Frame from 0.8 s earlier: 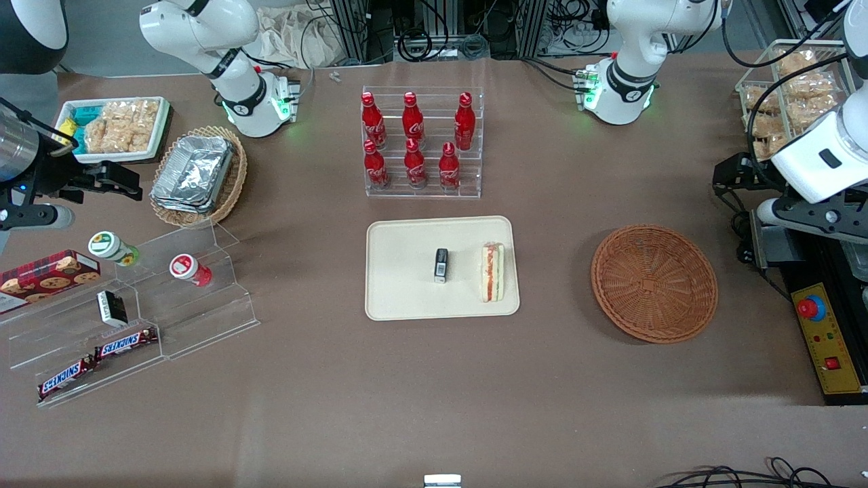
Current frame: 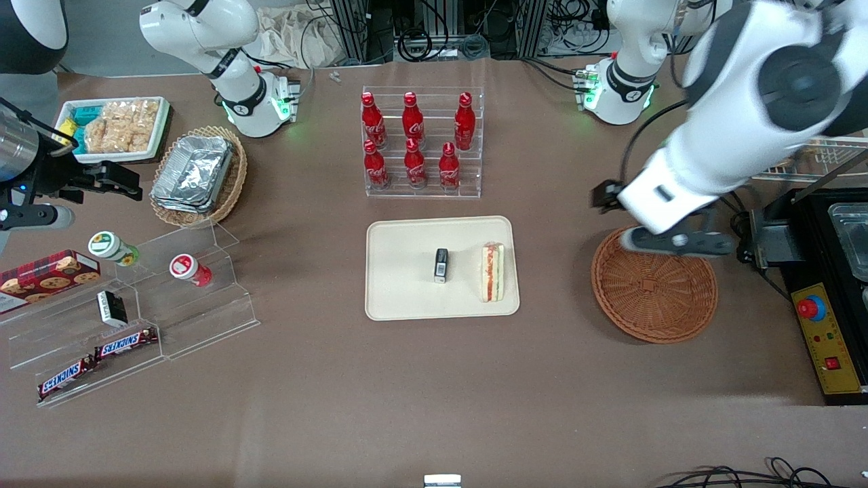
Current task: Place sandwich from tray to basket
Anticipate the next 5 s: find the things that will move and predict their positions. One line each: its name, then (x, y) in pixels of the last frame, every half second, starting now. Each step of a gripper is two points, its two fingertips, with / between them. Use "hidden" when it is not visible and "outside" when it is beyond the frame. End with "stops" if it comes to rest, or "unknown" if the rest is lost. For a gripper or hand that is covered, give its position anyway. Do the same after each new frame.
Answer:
wrapped triangular sandwich: (492, 272) hidden hidden hidden hidden (546, 280) (631, 282) (658, 283) stops
gripper: (600, 218)/(654, 222) (494, 253)/(539, 256) (467, 266)/(505, 269) (471, 262)/(505, 265) (487, 266)/(501, 266) (543, 272)/(551, 270) (635, 284)/(643, 280) (663, 288)/(669, 284) (658, 284)/(663, 279) (645, 301)/(667, 282) (676, 287)/(716, 268)

